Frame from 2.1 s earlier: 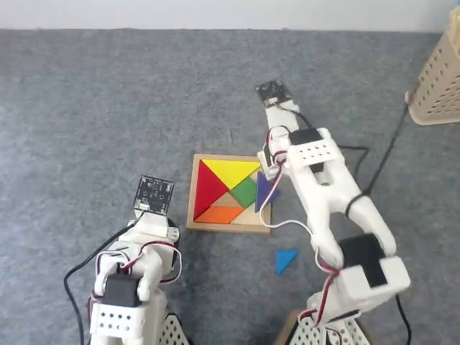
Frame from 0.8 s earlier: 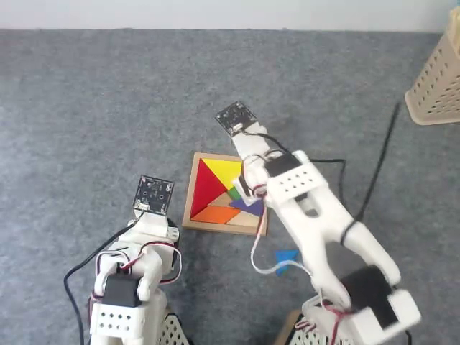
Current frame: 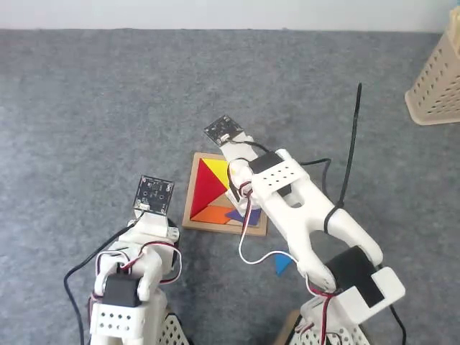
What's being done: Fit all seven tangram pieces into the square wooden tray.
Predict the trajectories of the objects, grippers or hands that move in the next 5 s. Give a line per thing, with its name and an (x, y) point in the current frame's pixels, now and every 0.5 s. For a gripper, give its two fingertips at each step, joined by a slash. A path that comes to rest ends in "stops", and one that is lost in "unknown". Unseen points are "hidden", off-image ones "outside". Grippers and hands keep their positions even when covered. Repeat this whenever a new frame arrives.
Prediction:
right gripper: (249, 207)/(255, 204) (255, 209)/(261, 206) (281, 243)/(286, 239) (283, 260)/(288, 254) (283, 263)/(287, 255) (286, 264)/(288, 254) (287, 266)/(288, 253) (289, 267)/(287, 251) (290, 267)/(287, 250) (289, 263)/(288, 247) (289, 261)/(288, 246)

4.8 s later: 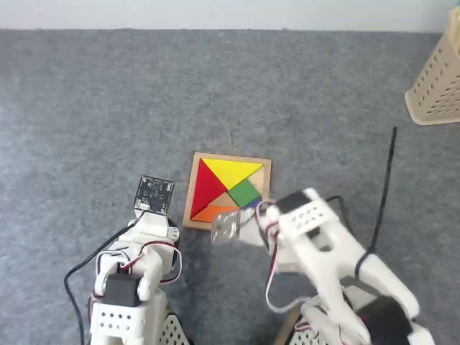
small blue triangle piece: hidden hidden hidden hidden hidden (277, 177) (264, 176) stops
right gripper: (289, 260)/(288, 246) (288, 262)/(287, 247) (292, 245)/(295, 232) (293, 230)/(300, 218) (287, 196)/(295, 184) (272, 179)/(278, 167) (259, 178)/(262, 165) (275, 165)/(284, 160) (277, 174)/(284, 170) (277, 180)/(282, 178) (273, 171)/(279, 168)

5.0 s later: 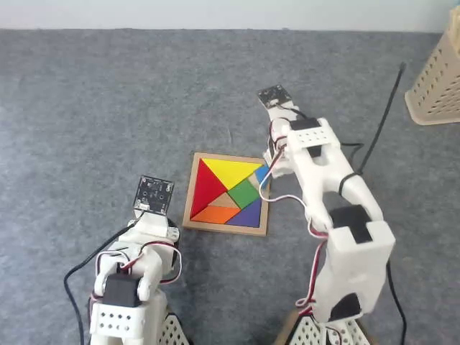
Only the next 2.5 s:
small blue triangle piece: (263, 174) (252, 177) stops
right gripper: (273, 171)/(279, 168) (260, 172)/(266, 169) (254, 179)/(260, 176) (253, 181)/(259, 178) (297, 206)/(303, 204) (330, 234)/(336, 233)

